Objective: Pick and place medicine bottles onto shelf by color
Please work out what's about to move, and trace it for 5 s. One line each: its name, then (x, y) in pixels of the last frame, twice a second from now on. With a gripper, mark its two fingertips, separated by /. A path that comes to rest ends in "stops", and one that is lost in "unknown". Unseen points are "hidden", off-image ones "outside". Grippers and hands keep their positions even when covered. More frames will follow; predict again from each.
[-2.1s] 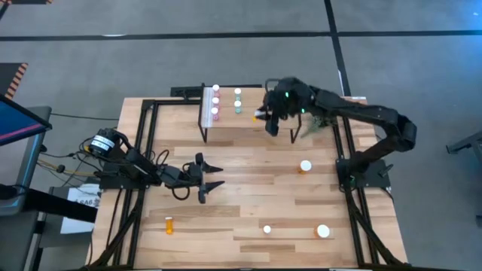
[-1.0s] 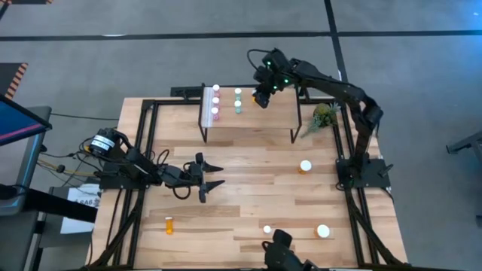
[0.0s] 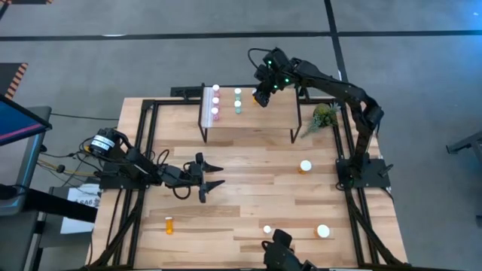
robot's left gripper: (224, 170)/(225, 181) (224, 170)/(225, 181) (224, 170)/(225, 181) (224, 172)/(225, 183) (220, 180)/(221, 191) (181, 212)/(185, 221) (166, 233)/(174, 241) (163, 231)/(171, 238) (164, 224)/(172, 231) (176, 213)/(182, 222) (175, 214)/(179, 224)
robot's right gripper: (253, 96)/(257, 90) (254, 94)/(259, 85) (267, 100)/(271, 90) (267, 151)/(266, 138) (262, 179)/(260, 166) stops

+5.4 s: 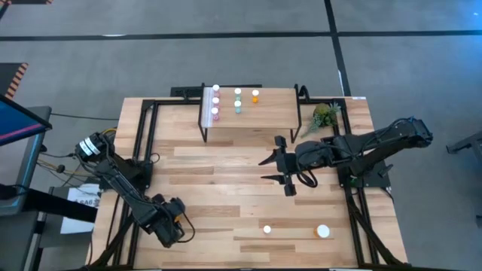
small orange medicine bottle: (176, 219) (177, 218) (179, 217) (193, 216) (217, 214) (236, 209) (249, 190) (225, 175) (232, 177) (236, 179) (236, 180)
robot's left gripper: (171, 214)/(177, 223) (168, 214)/(174, 222) (171, 216)/(173, 220) (189, 203)/(191, 207) (217, 210)/(217, 216) (235, 206)/(235, 211) (250, 188)/(250, 194) (231, 176)/(231, 182) (237, 177)/(237, 183) stops
robot's right gripper: (261, 178)/(259, 165) (261, 179)/(259, 165) (261, 178)/(259, 165) (261, 178)/(259, 165) (259, 170)/(258, 157) (259, 170)/(258, 157) (259, 170)/(258, 157) (260, 171)/(259, 158) (244, 177)/(242, 164) (237, 185)/(234, 173) (238, 184)/(235, 172)

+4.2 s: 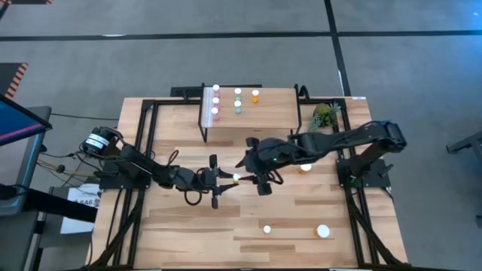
small orange medicine bottle: (236, 179) (236, 179) (236, 180) (236, 180) (236, 180) (237, 180) (238, 179) (239, 179) (239, 177) (240, 175) (244, 155)
robot's left gripper: (239, 178)/(239, 183) (239, 178)/(239, 184) (239, 179)/(239, 184) (239, 179)/(239, 185) (238, 179)/(239, 184) (238, 179)/(239, 184) (238, 175)/(239, 184) (236, 168)/(239, 182) (235, 166)/(239, 182) (234, 166)/(238, 183) (232, 165)/(237, 182)
robot's right gripper: (239, 179)/(237, 167) (238, 183)/(235, 171) (238, 184)/(235, 173) (237, 186)/(234, 175) (238, 187)/(234, 176) (237, 185)/(235, 177) (239, 185)/(236, 177) (240, 184)/(237, 176) (239, 182)/(237, 174) (239, 179)/(237, 171) (242, 160)/(241, 153)

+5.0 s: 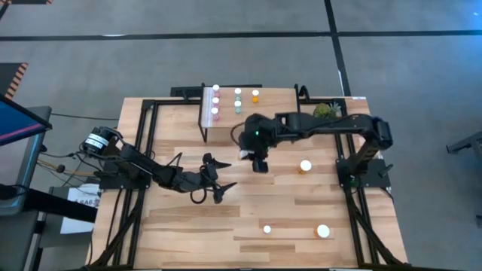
small orange medicine bottle: (244, 155) (252, 123) (257, 103) (255, 106) stops
robot's right gripper: (242, 160)/(241, 153) (249, 125)/(250, 118) (254, 105)/(257, 99) (252, 111)/(254, 105) (252, 111)/(255, 106) (253, 112)/(256, 106) (253, 113)/(256, 105) (254, 113)/(257, 104) (264, 109)/(267, 99) (275, 161)/(274, 148) (275, 215)/(272, 200)

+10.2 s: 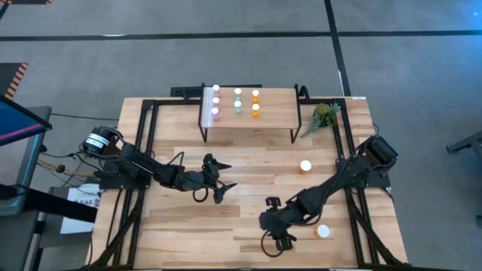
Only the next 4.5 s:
small orange medicine bottle: hidden hidden hidden hidden hidden hidden hidden hidden (262, 178) (264, 154)
robot's right gripper: (269, 236)/(266, 225) (269, 237)/(267, 226) (270, 238)/(268, 227) (269, 238)/(268, 227) (268, 236)/(267, 228) (268, 234)/(266, 226) (267, 229)/(266, 221) (265, 214)/(263, 206) (261, 185)/(261, 177) (264, 152)/(264, 145)

